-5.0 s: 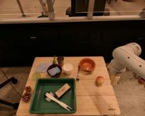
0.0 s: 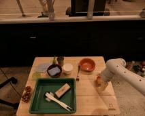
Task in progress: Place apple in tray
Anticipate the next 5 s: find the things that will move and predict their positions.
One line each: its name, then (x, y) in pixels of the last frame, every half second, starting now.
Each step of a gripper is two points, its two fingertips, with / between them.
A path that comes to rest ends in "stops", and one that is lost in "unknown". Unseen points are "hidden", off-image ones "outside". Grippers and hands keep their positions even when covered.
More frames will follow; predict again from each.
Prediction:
robot's right gripper: (101, 90)/(96, 76) (100, 91)/(96, 77) (100, 91)/(96, 78) (100, 91)/(95, 78) (100, 90)/(95, 77) (102, 90)/(98, 77) (104, 90)/(100, 76) (104, 89)/(98, 76) (104, 89)/(97, 76) (102, 87)/(97, 78) (101, 83)/(100, 82)

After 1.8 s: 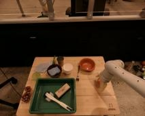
red-yellow apple: (99, 83) (100, 82) (100, 82) (101, 81) (101, 81) (101, 81) (101, 82) (99, 82) (96, 81) (93, 81) (90, 81)
robot's right gripper: (100, 91)/(95, 77) (100, 90)/(96, 77) (104, 90)/(100, 76) (104, 89)/(99, 76) (104, 89)/(97, 76) (104, 88)/(97, 77) (101, 85)/(99, 81) (101, 83)/(100, 82) (100, 83)/(99, 82) (99, 82)/(98, 81) (97, 81)/(97, 80)

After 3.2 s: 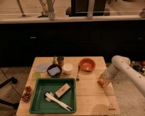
red-yellow apple: (101, 82) (98, 82) (95, 81) (92, 81) (89, 81) (86, 80) (83, 80) (80, 80) (77, 79) (74, 79) (71, 79)
robot's right gripper: (101, 83)/(100, 82) (101, 83)/(100, 82) (99, 82)/(99, 82) (98, 81)/(98, 81) (97, 81)/(96, 80) (94, 81)/(94, 80) (91, 81)/(90, 80) (85, 81)/(84, 80) (81, 80)/(80, 80) (75, 80)/(75, 79) (69, 80)/(68, 79)

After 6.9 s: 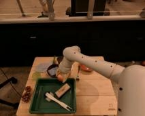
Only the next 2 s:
red-yellow apple: (60, 78) (60, 78) (59, 78) (56, 78) (54, 79)
robot's right gripper: (58, 79)/(58, 78) (58, 79)/(57, 78) (58, 79)/(57, 78) (55, 79)/(54, 78) (52, 80)/(52, 79)

